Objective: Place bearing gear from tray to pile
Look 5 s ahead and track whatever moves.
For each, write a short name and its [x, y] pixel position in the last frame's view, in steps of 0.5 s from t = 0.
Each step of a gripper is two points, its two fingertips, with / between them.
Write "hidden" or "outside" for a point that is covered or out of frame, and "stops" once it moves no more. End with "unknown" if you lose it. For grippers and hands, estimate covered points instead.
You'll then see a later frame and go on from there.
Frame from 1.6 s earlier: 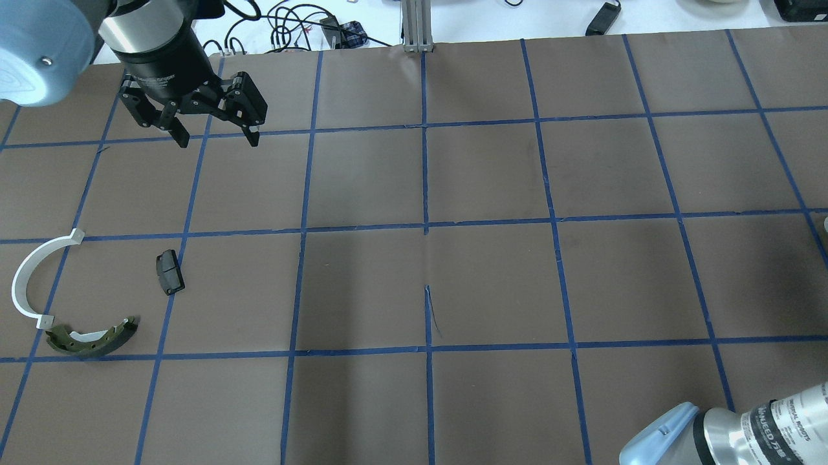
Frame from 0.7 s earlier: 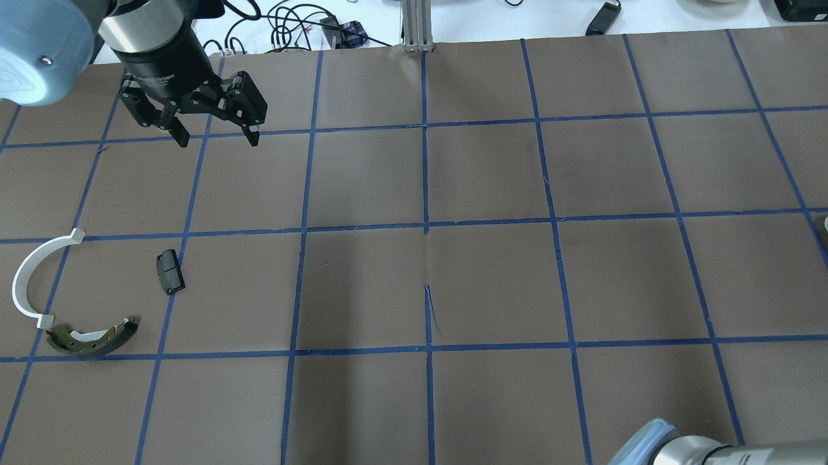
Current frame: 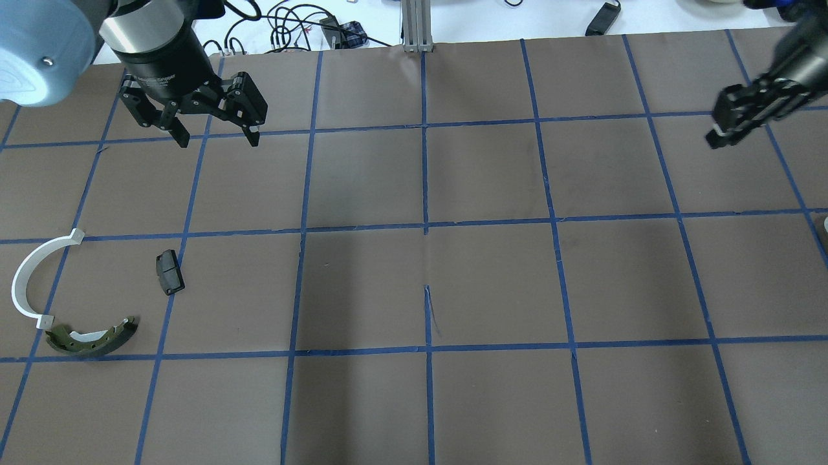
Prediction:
small black bearing gear: [715, 141] [545, 152] [438, 178] [411, 178] [383, 178] [358, 178] [358, 178] [358, 178] [358, 178] [356, 177] [341, 175]
robot's left gripper: [191, 144]/[255, 142] [191, 144]/[255, 142] [191, 144]/[255, 143] [193, 145]/[257, 144] [220, 153]/[280, 150] [273, 157]/[323, 150] [312, 168]/[355, 155] [327, 178]/[365, 161] [333, 185]/[368, 167] [345, 182]/[362, 173] [345, 175]/[350, 172]
robot's right gripper: [697, 141]/[713, 139] [513, 145]/[528, 146] [434, 180]/[450, 180] [435, 163]/[485, 163] [586, 131]/[647, 119] [792, 146]/outside outside outside outside outside outside

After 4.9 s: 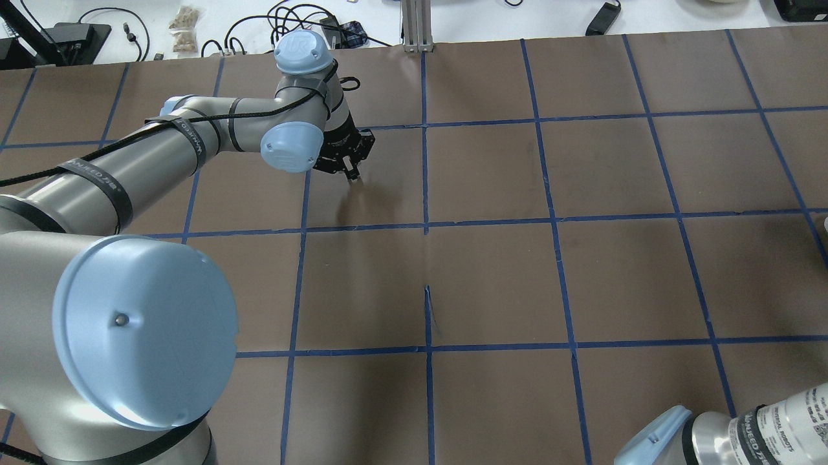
small black bearing gear: [353, 176] [266, 169] [165, 196] [120, 236] [112, 254] stops
small black bearing gear: hidden hidden hidden hidden [759, 196] [708, 197] [602, 202] [451, 218] [421, 232] [417, 236] [417, 236]
robot's left gripper: [348, 177]/[354, 174] [275, 168]/[281, 166] [157, 196]/[163, 197] [111, 249]/[117, 250] [93, 247]/[118, 249] [92, 206]/[138, 211] [123, 195]/[172, 196] [154, 187]/[205, 188] [170, 187]/[220, 188] [197, 186]/[245, 186] [267, 183]/[317, 179]
robot's right gripper: outside outside outside outside [793, 199]/[807, 196] [692, 195]/[708, 193] [554, 205]/[569, 205] [445, 220]/[457, 220] [416, 235]/[427, 236] [411, 216]/[444, 218] [462, 169]/[517, 169]

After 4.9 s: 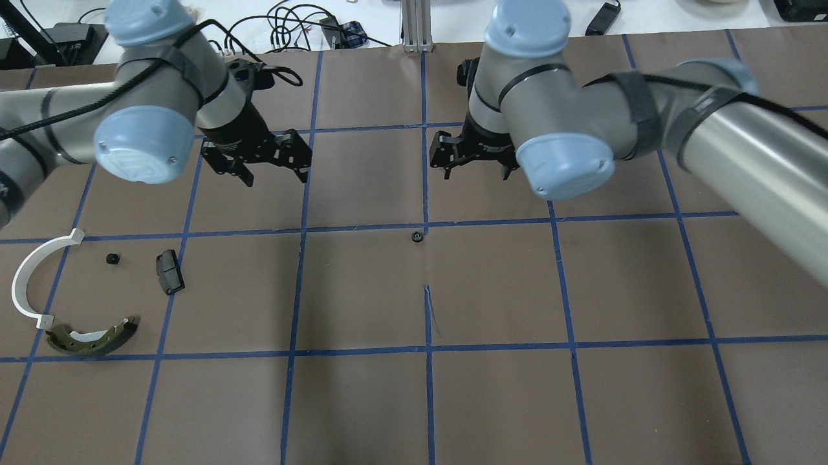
small black bearing gear: [417, 236] [417, 236] [417, 236] [417, 236] [417, 236] [416, 235] [409, 229] [322, 214] [188, 206] [168, 228] [148, 249]
robot's left gripper: [253, 184]/[302, 180] [336, 197]/[385, 195] [377, 217]/[423, 216] [386, 228]/[430, 228] [394, 236]/[434, 236] [407, 233]/[421, 233] [399, 223]/[409, 223] [297, 194]/[308, 195] [152, 206]/[163, 207] [99, 229]/[99, 229] [103, 207]/[105, 208]
robot's right gripper: [451, 173]/[504, 174] [546, 151]/[616, 146] [588, 144]/[664, 138] [583, 115]/[658, 111] stops

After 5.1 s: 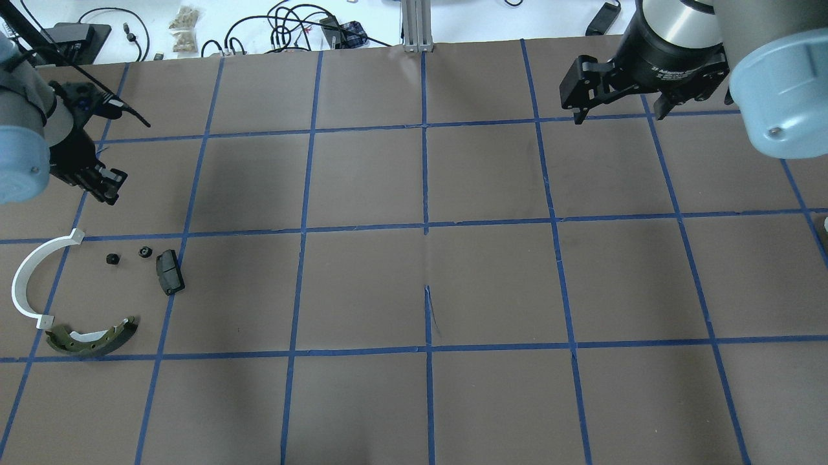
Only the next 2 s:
robot's left gripper: [108, 200]/[111, 201] [181, 140]/[214, 144] [224, 140]/[285, 142] [206, 164]/[273, 165] [174, 175]/[243, 173]

